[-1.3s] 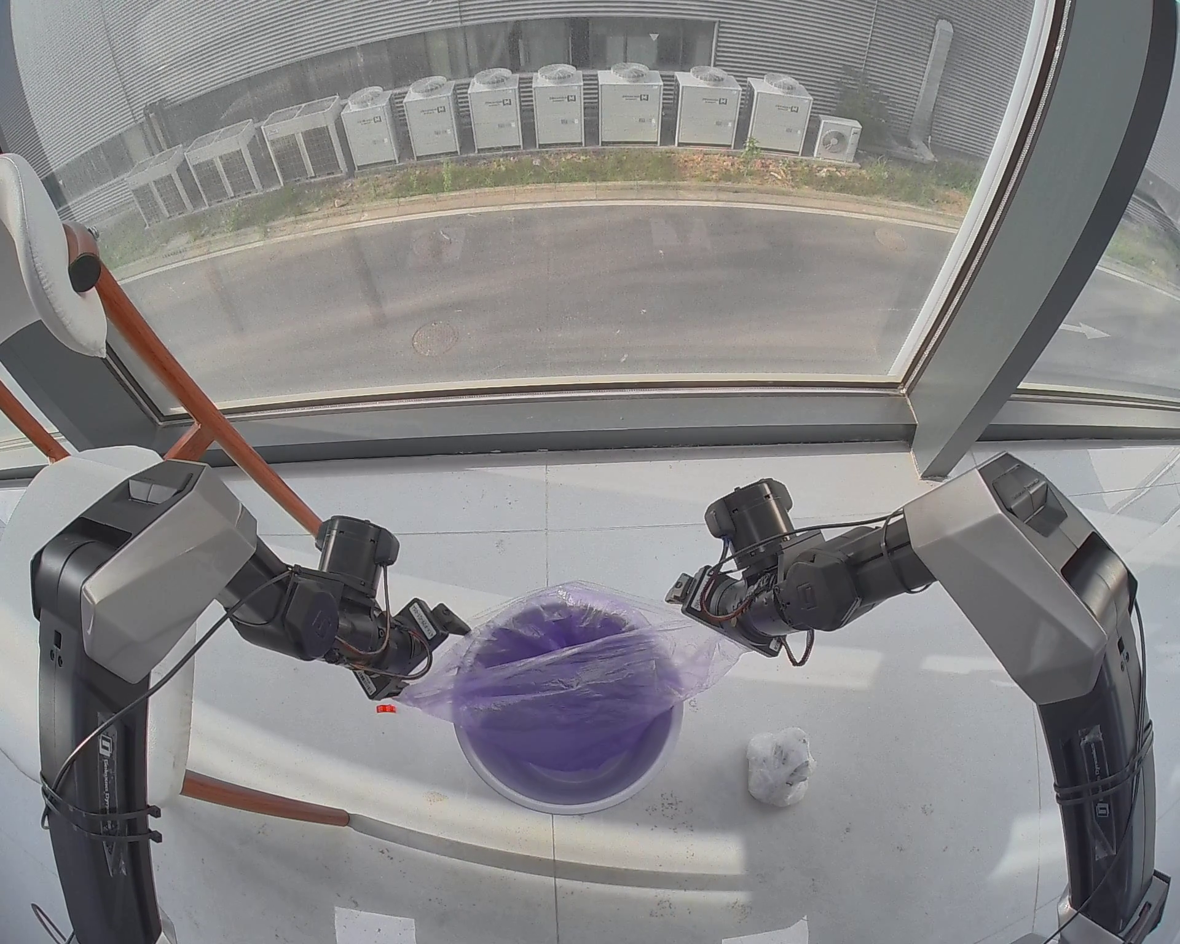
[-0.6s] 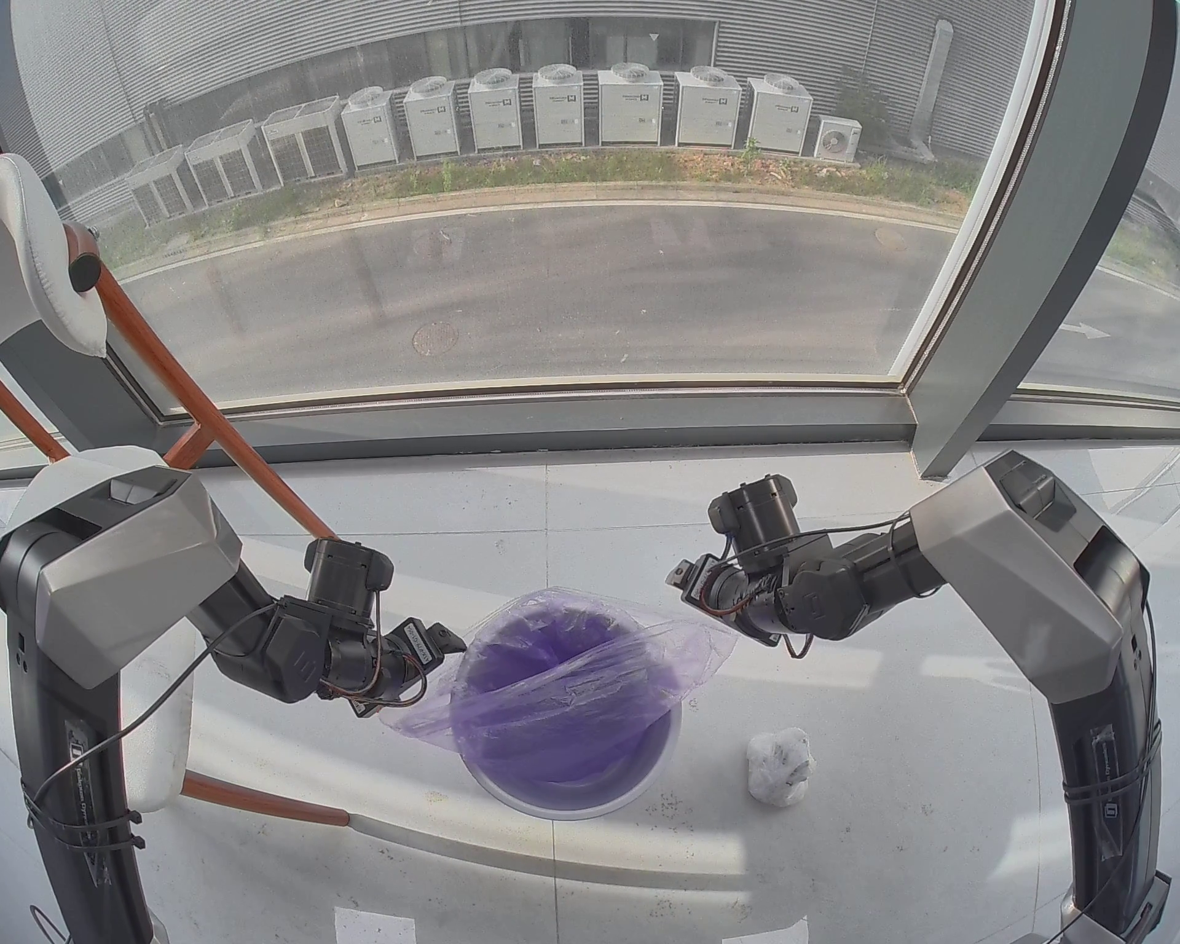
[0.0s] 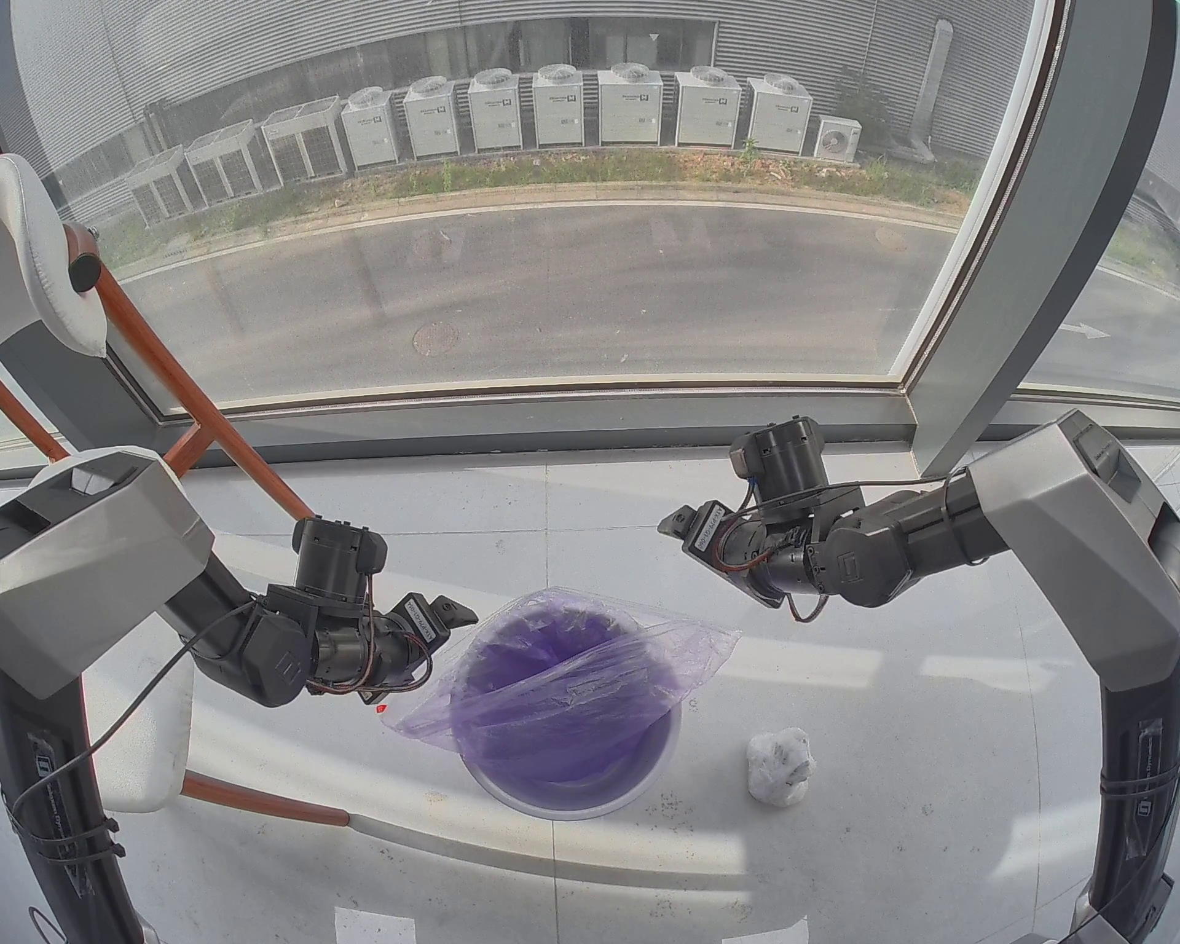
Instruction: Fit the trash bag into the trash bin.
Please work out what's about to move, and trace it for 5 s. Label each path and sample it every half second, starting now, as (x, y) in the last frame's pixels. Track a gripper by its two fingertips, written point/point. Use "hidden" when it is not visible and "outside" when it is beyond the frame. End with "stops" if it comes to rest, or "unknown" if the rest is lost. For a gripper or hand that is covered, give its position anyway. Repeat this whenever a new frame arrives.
purple trash bag: (564, 686) (563, 686) (562, 686) (560, 686) (562, 690) (565, 694) (566, 694) (566, 693) (570, 695) (576, 704) (577, 711)
robot's left gripper: (413, 678)/(473, 623) (454, 691)/(517, 620) (490, 712)/(554, 645) (484, 723)/(554, 658) (488, 742)/(562, 678) (476, 782)/(559, 726) (459, 794)/(548, 748) (451, 762)/(538, 711) (427, 780)/(516, 741) (384, 804)/(477, 782) (364, 841)/(457, 825)
robot's right gripper: (663, 528)/(735, 577) (646, 599)/(729, 642) (627, 638)/(711, 674) (624, 662)/(708, 695) (632, 731)/(721, 754) (651, 791)/(750, 801) (683, 804)/(783, 805) (663, 652)/(755, 678) (689, 694)/(775, 712) (732, 760)/(820, 767) (742, 768)/(830, 774)

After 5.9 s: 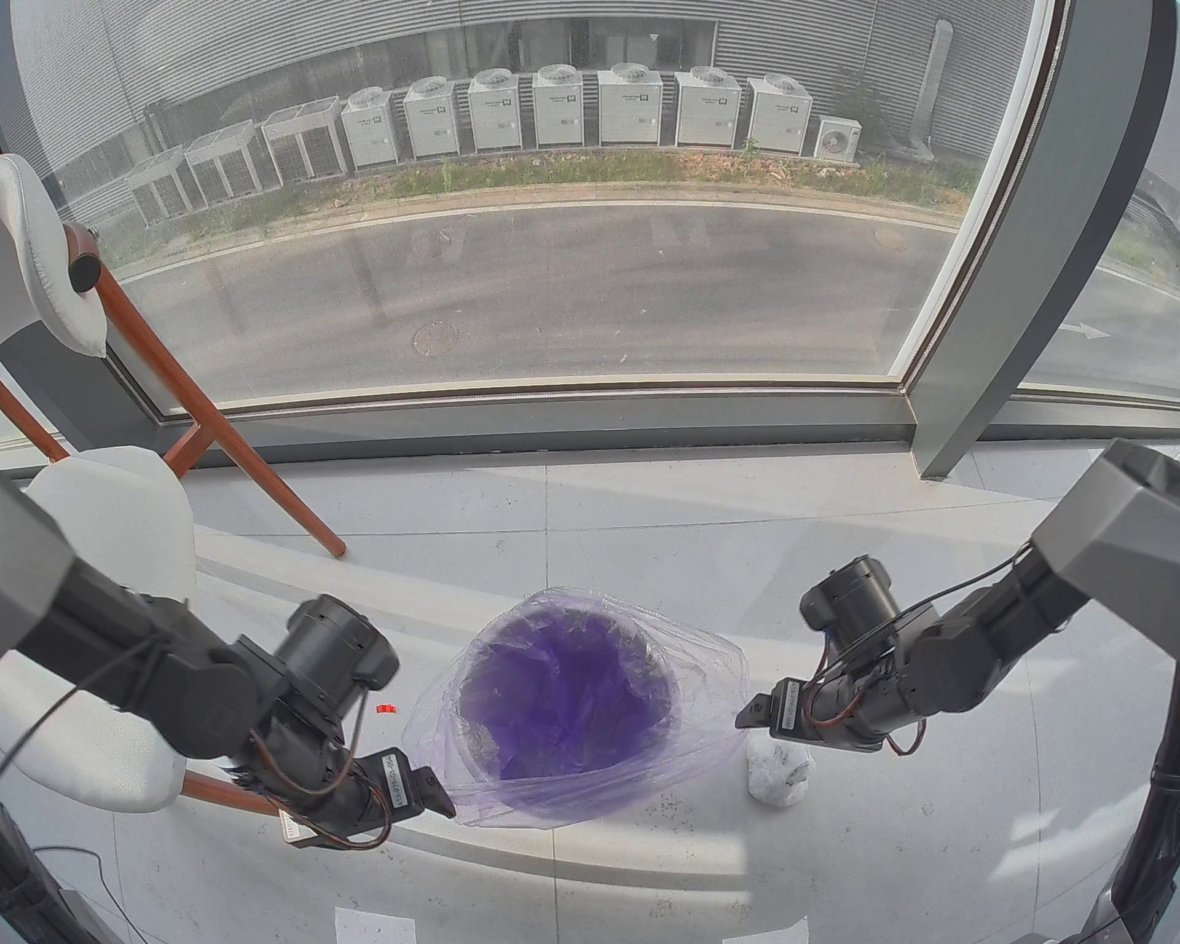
purple trash bag: (573, 710) (572, 692) (570, 666) (568, 626) (568, 623) (568, 623) (568, 623) (561, 619) stops
round white trash bin: (566, 708) (566, 693) (566, 667) (566, 628) (566, 625) (566, 625) (566, 625) (558, 621) stops
crumpled white paper ball: (778, 767) (777, 755) (776, 734) (774, 705) (773, 702) (773, 702) (773, 702) (767, 699) (763, 697) (773, 665) (788, 611)
robot's left gripper: (351, 850)/(449, 822) (373, 738)/(444, 668) (366, 726)/(422, 643) (343, 687)/(402, 612) (328, 671)/(392, 605) (327, 671)/(391, 607) (326, 674)/(389, 610) (320, 637)/(377, 569) (317, 639)/(373, 570) (309, 637)/(363, 567) (306, 640)/(361, 571)
robot's right gripper: (740, 730)/(826, 744) (828, 652)/(895, 689) (844, 666)/(908, 686) (789, 652)/(855, 664) (765, 633)/(832, 637) (770, 652)/(835, 651) (764, 663)/(828, 659) (758, 662)/(822, 658) (749, 667)/(812, 662) (778, 696)/(790, 695) (793, 681)/(798, 680)

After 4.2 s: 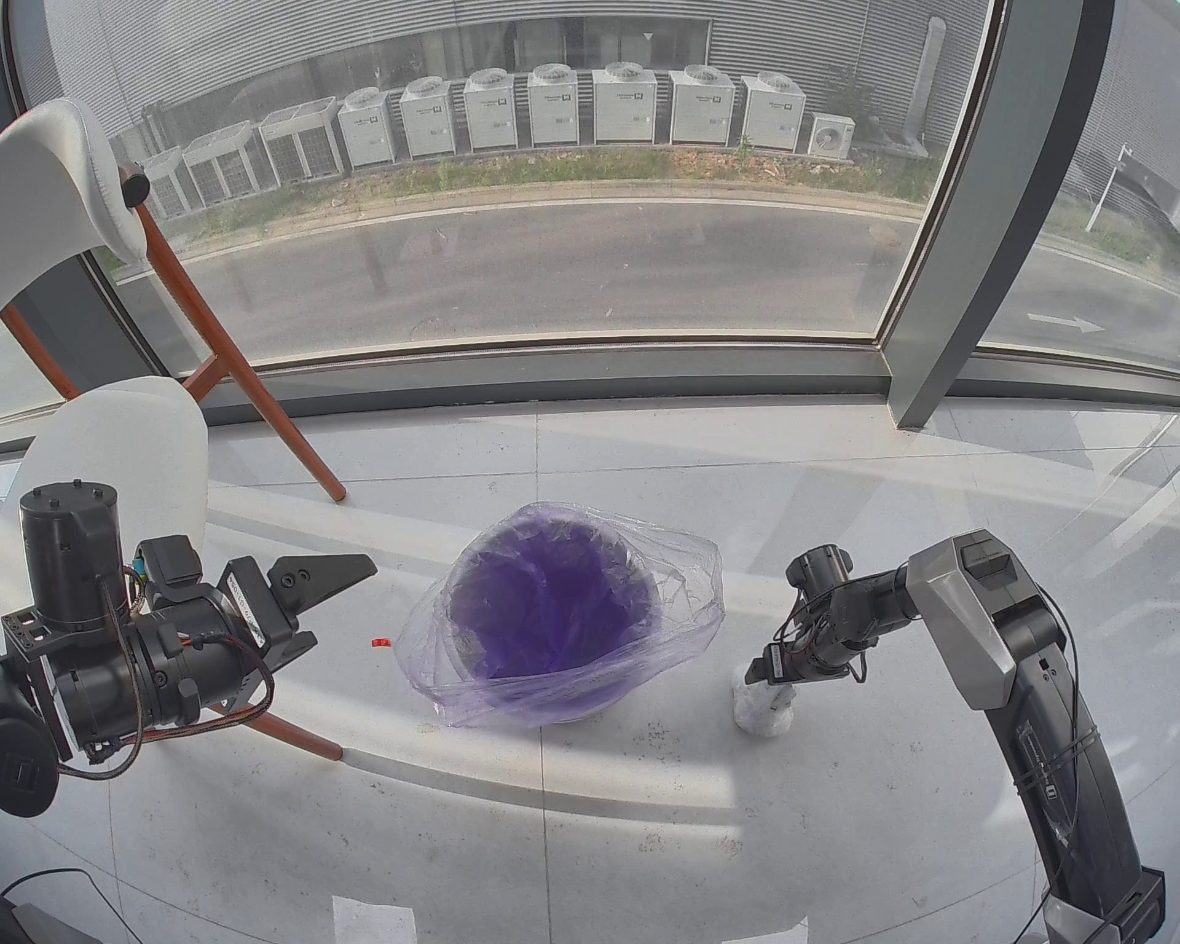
purple trash bag: (557, 616) (557, 616) (557, 616) (556, 617) (570, 623) (590, 625) (585, 609) (581, 597) stops
round white trash bin: (553, 618) (553, 618) (553, 618) (553, 618) (574, 621) (600, 619) (588, 604) (579, 592) stops
crumpled white paper ball: (763, 697) (779, 643) (794, 589) (726, 577) (618, 598) (568, 616) hidden hidden hidden hidden hidden
robot's left gripper: (316, 640)/(371, 570) (308, 641)/(363, 571) (303, 638)/(358, 568) (296, 627)/(350, 556) (291, 627)/(344, 555) (291, 622)/(342, 549) (287, 623)/(339, 550) (234, 555)/(274, 473) (127, 616)/(161, 560) (68, 697)/(102, 671) (52, 750)/(109, 758)
robot's right gripper: (750, 680)/(814, 674) (780, 698)/(785, 698) (813, 631)/(818, 631) (757, 534)/(763, 534) (657, 640)/(664, 638) (588, 580)/(594, 579) (555, 548)/(631, 538) (662, 539)/(749, 532) (844, 561)/(962, 589) (1016, 527)/(1095, 576) (1104, 682)/(1148, 667)

